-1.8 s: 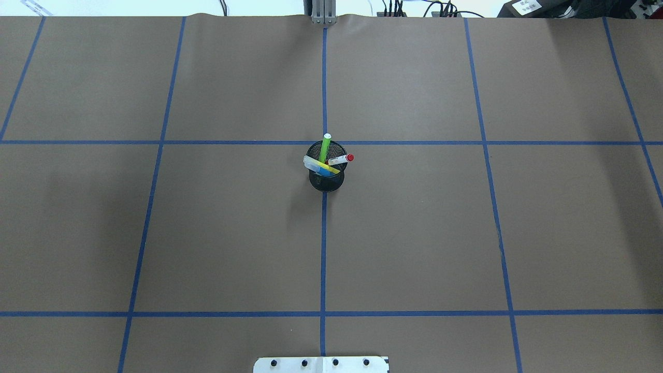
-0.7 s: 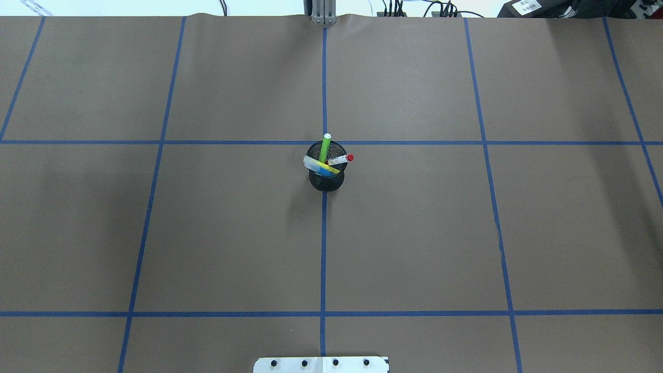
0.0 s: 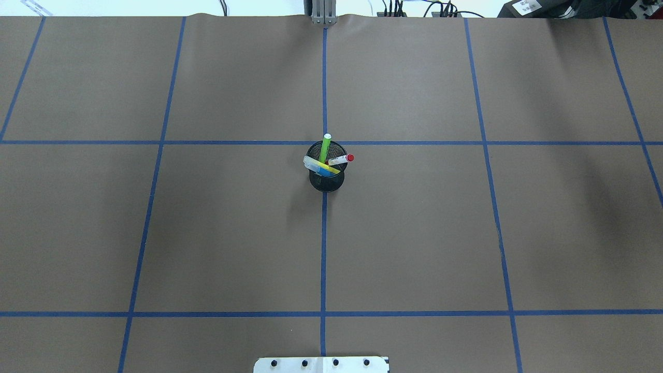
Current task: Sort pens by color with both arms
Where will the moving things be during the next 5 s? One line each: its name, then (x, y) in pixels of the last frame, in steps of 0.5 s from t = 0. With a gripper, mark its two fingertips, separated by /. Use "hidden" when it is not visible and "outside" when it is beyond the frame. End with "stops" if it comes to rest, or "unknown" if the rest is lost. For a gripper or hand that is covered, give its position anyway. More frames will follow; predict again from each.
robot's left gripper: outside outside outside/(2, 30) outside outside outside outside/(5, 31) outside/(38, 48) outside/(46, 51) (0, 57)/(49, 50) (32, 66)/(78, 56)
robot's right gripper: outside outside (496, 49)/(537, 49) (406, 85)/(440, 75) (355, 142)/(383, 119) (321, 185)/(345, 159) (314, 172)/(334, 150) (308, 159)/(328, 139) (301, 169)/(321, 148) (302, 176)/(321, 155) (302, 170)/(317, 154)

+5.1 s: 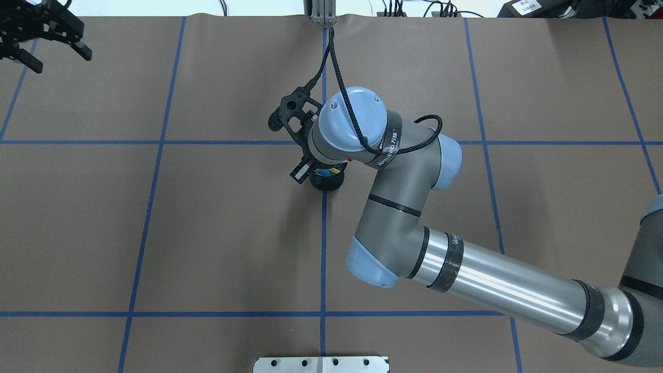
blue pen: (319, 169) (319, 169) (320, 169) (325, 168) (334, 163) (343, 159) (347, 129) (381, 92) (448, 107) (465, 108) (447, 121)
yellow highlighter: (322, 165) (322, 165) (322, 165) (323, 166) (327, 169) (331, 172) stops
robot's left gripper: (43, 69)/(89, 58) (70, 79)/(114, 66) (80, 83)/(124, 70) (86, 83)/(131, 69) (106, 84)/(151, 68) (127, 87)/(172, 70) (154, 97)/(198, 76) (196, 108)/(236, 79) (268, 143)/(298, 109) (321, 164)/(343, 127) (341, 162)/(357, 124)
robot's right gripper: (303, 168)/(317, 152) (304, 164)/(318, 150) (306, 166)/(320, 151) (311, 161)/(317, 154) (315, 153)/(321, 148) (329, 141)/(334, 135) (331, 109)/(337, 104) (385, 51)/(393, 47) (460, 81)/(468, 81) (468, 85)/(475, 87) (443, 100)/(451, 101)

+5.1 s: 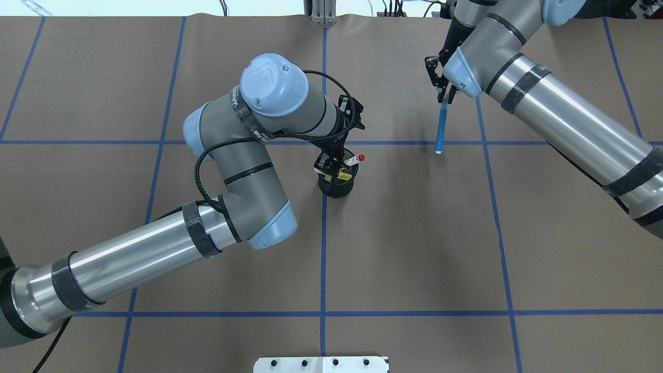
black mesh pen cup: (337, 172) (337, 172) (337, 172) (337, 172) (337, 172) (336, 159) (340, 154) stops
blue pen: (442, 124) (438, 141) (437, 150) stops
red and white marker: (346, 164) (346, 164) (346, 164) (346, 164) (346, 164) (345, 163) (346, 161) (354, 143) (380, 119) (407, 98) (415, 99)
green highlighter: (333, 161) (333, 161) (333, 161) (333, 161) hidden hidden hidden (330, 141) (333, 141) (336, 141) hidden
yellow highlighter: (333, 173) (333, 173) (333, 173) (333, 173) (333, 173) hidden hidden (331, 150) hidden hidden hidden
robot's left gripper: (345, 165)/(360, 128) (357, 181)/(370, 146) (361, 179)/(371, 151) (358, 168)/(366, 145) (353, 167)/(361, 146) (356, 164)/(360, 152) (357, 160)/(360, 152) (362, 141)/(365, 133) (402, 118)/(406, 109) (415, 91)/(421, 84) (420, 102)/(428, 97)
robot's right gripper: (440, 102)/(447, 103) (435, 121)/(442, 122) (434, 128)/(441, 129) (429, 125)/(447, 126) (469, 89)/(506, 96) (543, 45)/(583, 57) outside outside outside outside outside

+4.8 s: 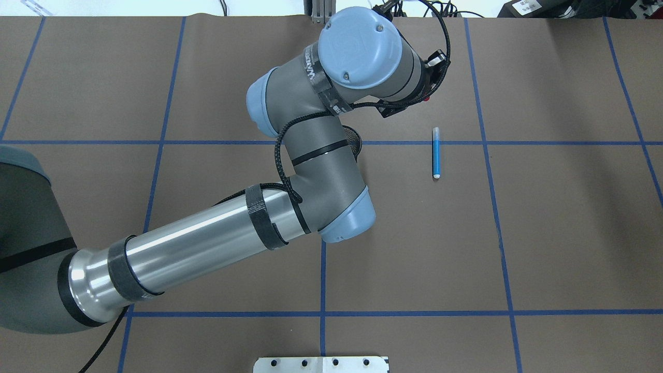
red and white marker: (413, 99) (416, 105) (409, 134) (401, 137) (395, 140) stops
robot's left gripper: (419, 96)/(426, 90) (417, 126)/(425, 123) (407, 146)/(414, 144) (398, 146)/(406, 144) (390, 140)/(426, 134) (364, 107)/(406, 99) (281, 87)/(321, 75) (228, 92)/(266, 80) (199, 92)/(237, 77) (185, 91)/(224, 78) (171, 89)/(210, 82)
robot's right gripper: outside outside outside outside outside outside outside (533, 52)/(574, 75) (422, 102)/(456, 129) (390, 103)/(417, 133) (375, 85)/(399, 111)

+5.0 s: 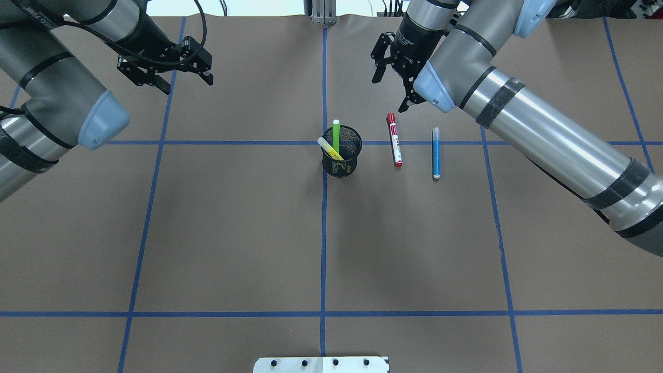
robot's left gripper: (172, 90)/(211, 82) (148, 84)/(186, 81) (134, 87)/(173, 86) (132, 87)/(170, 86) stops
robot's right gripper: (375, 85)/(400, 111) (355, 98)/(380, 123) (335, 114)/(359, 137) (329, 127)/(351, 146) (330, 127)/(347, 142) (335, 120)/(354, 136) (338, 121)/(354, 134) (338, 122)/(352, 134) (339, 124)/(351, 134) (342, 127)/(350, 134) (344, 128)/(350, 133)

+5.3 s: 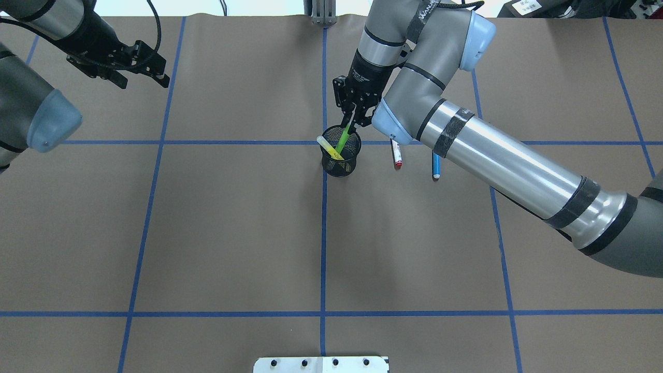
green highlighter: (343, 139) (342, 128) (348, 97) (381, 94) (413, 91) (428, 94) (407, 100) (387, 111) (380, 128) stops
robot's left gripper: (128, 85)/(167, 84) (126, 86)/(165, 85) (127, 88)/(167, 86) (167, 84)/(208, 76) (227, 91)/(267, 79) (261, 105)/(299, 90) (290, 123)/(325, 106) (301, 137)/(334, 121) (310, 143)/(337, 130) (318, 141)/(334, 134) (319, 140)/(332, 134)
robot's right gripper: (344, 128)/(349, 132) (343, 117)/(348, 122) (355, 75)/(360, 81) (383, 62)/(388, 68) (424, 67)/(431, 72) (435, 72)/(441, 76) (410, 78)/(417, 81) (389, 90)/(396, 93) (381, 107)/(388, 108) (376, 108)/(392, 111) (382, 98)/(407, 102)

